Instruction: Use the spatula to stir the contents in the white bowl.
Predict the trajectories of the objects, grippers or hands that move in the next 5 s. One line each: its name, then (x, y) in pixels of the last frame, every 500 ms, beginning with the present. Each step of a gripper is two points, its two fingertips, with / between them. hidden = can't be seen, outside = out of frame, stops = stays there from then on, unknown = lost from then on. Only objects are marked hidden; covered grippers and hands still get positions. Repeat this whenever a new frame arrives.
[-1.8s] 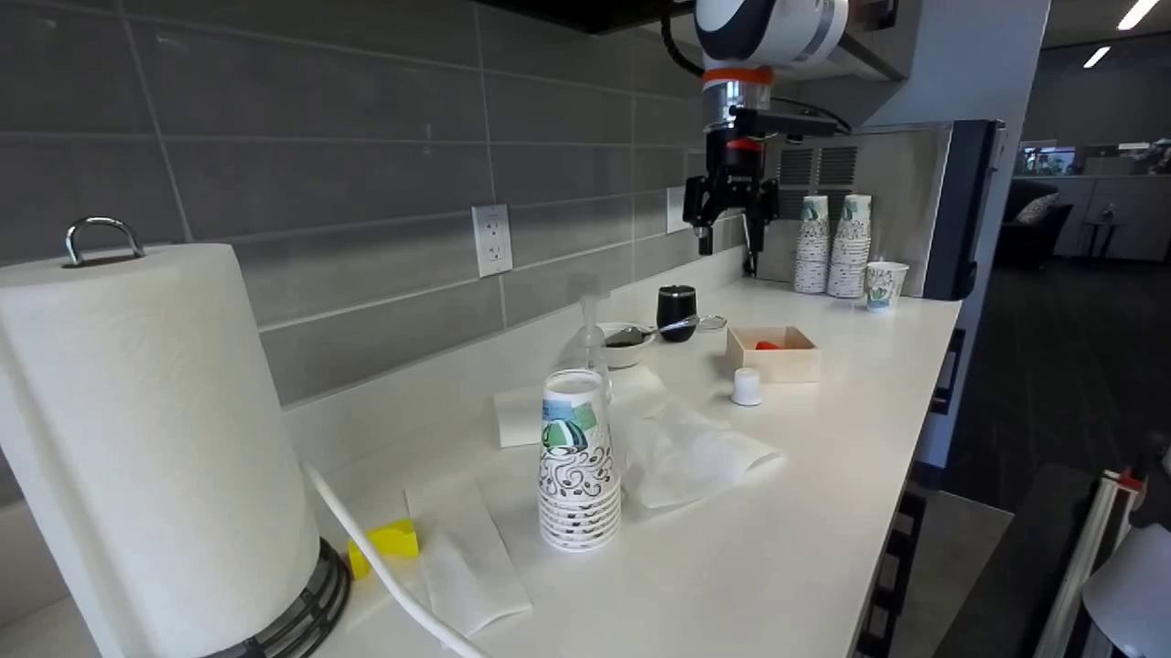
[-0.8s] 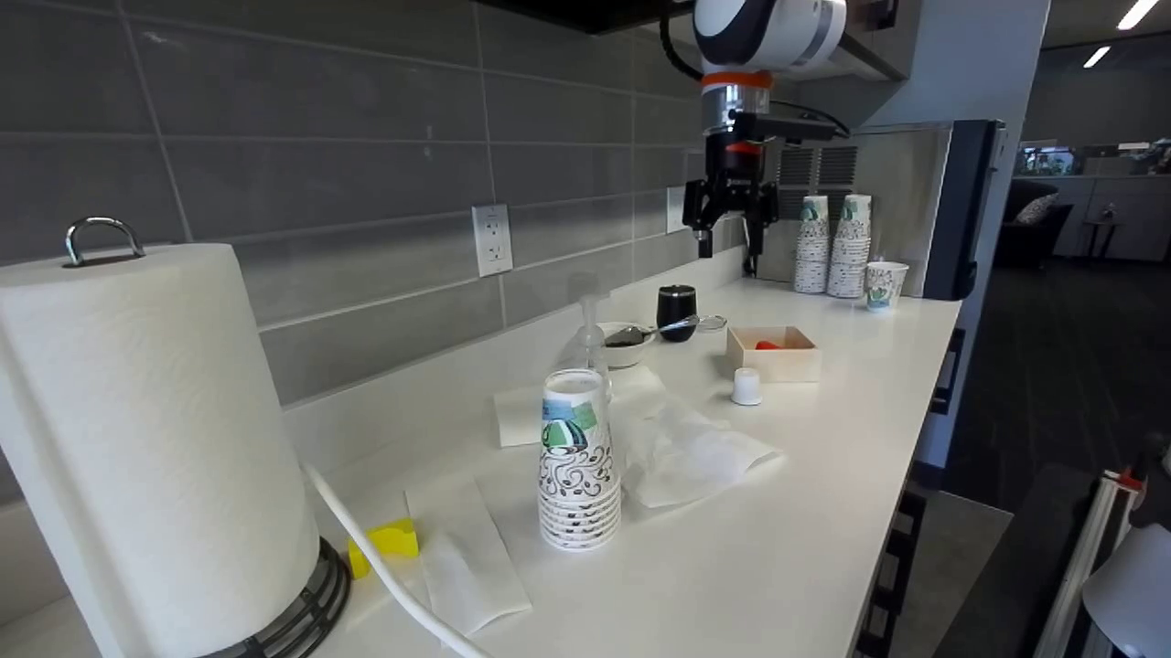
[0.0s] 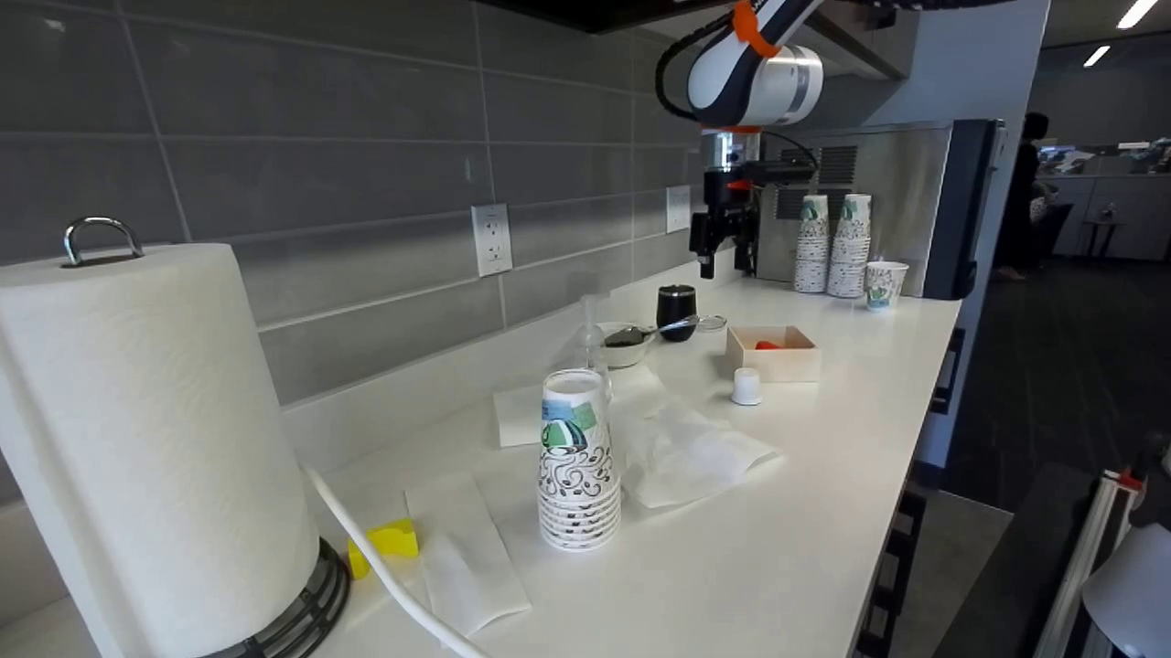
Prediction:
gripper: (741, 269)/(710, 278) (714, 281)/(694, 291) (697, 306)/(683, 317) (694, 323)/(681, 333) (692, 336)/(687, 339) (688, 335)/(687, 335) (692, 322)/(691, 322) (702, 307)/(702, 308) (700, 316)/(699, 317) (694, 317)/(694, 318) (677, 316)/(677, 316)

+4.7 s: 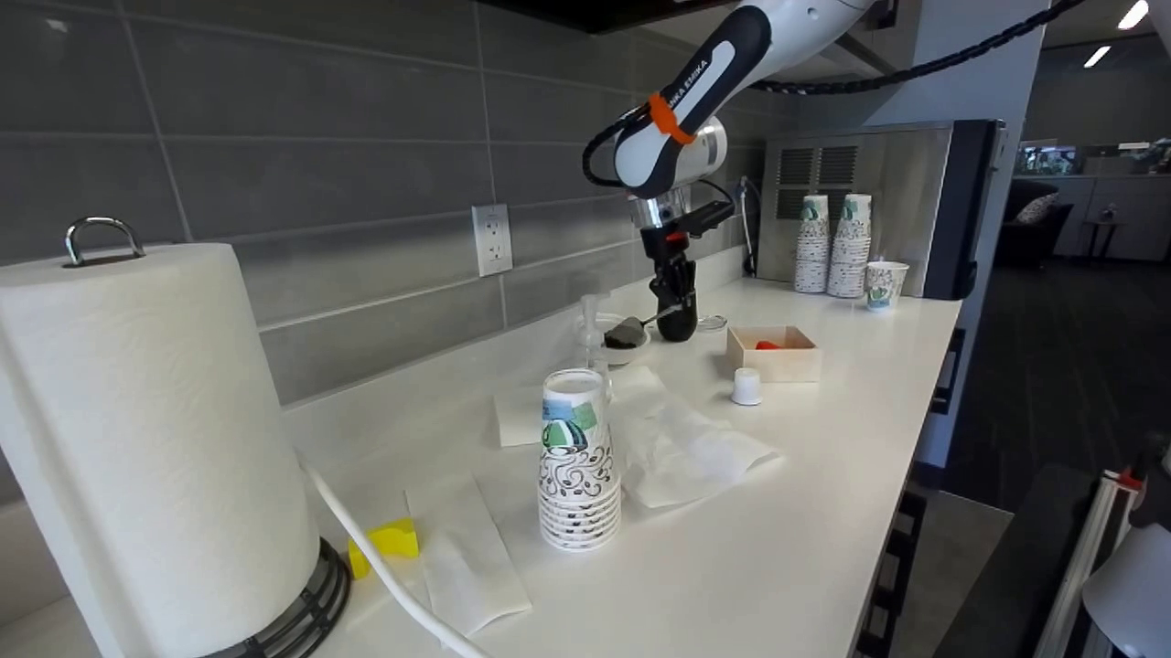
metal spatula: (642, 324) (636, 313) (644, 318) (650, 325) (653, 324) (654, 324) (651, 326) (648, 329) (658, 327) (669, 326) (660, 329)
gripper: (686, 319)/(686, 319) (675, 313)/(674, 314) (689, 318)/(688, 318) (686, 324)/(685, 324) (681, 322)/(680, 322) (691, 323)/(690, 324) (697, 326)/(696, 327) (692, 327)/(692, 327) (690, 319)/(689, 320) (711, 321)/(710, 322) (703, 323)/(702, 324)

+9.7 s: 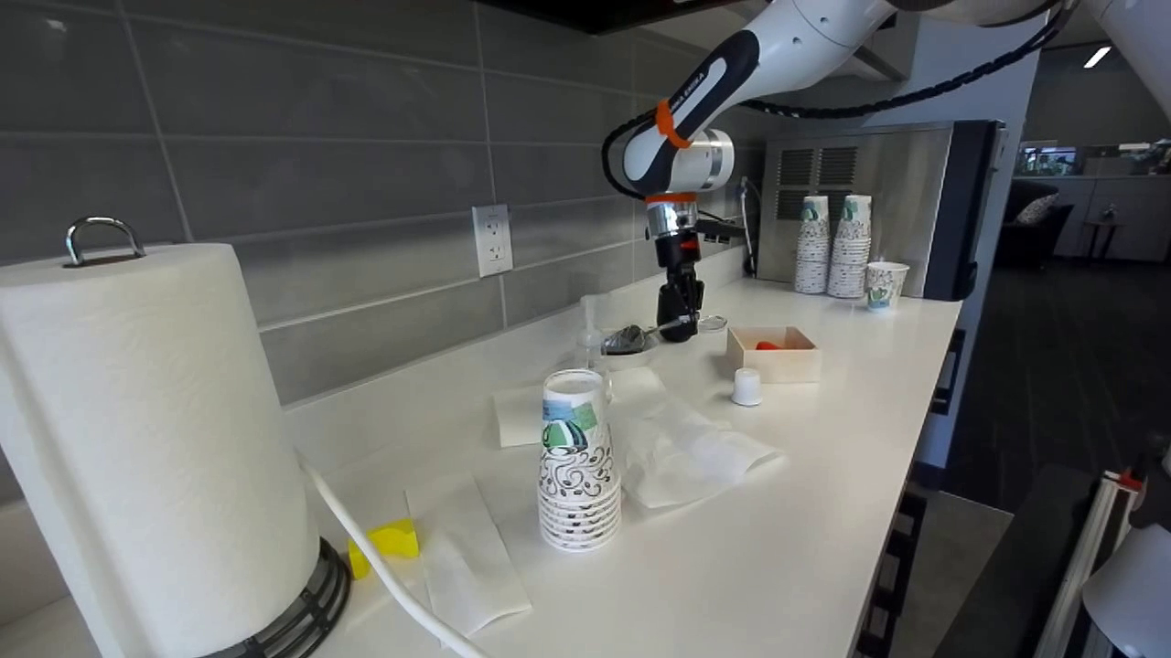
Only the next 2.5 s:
gripper: (693, 334)/(692, 334) (694, 339)/(688, 341) (698, 332)/(681, 337) (701, 332)/(681, 337) (705, 321)/(677, 325) (724, 315)/(691, 320)

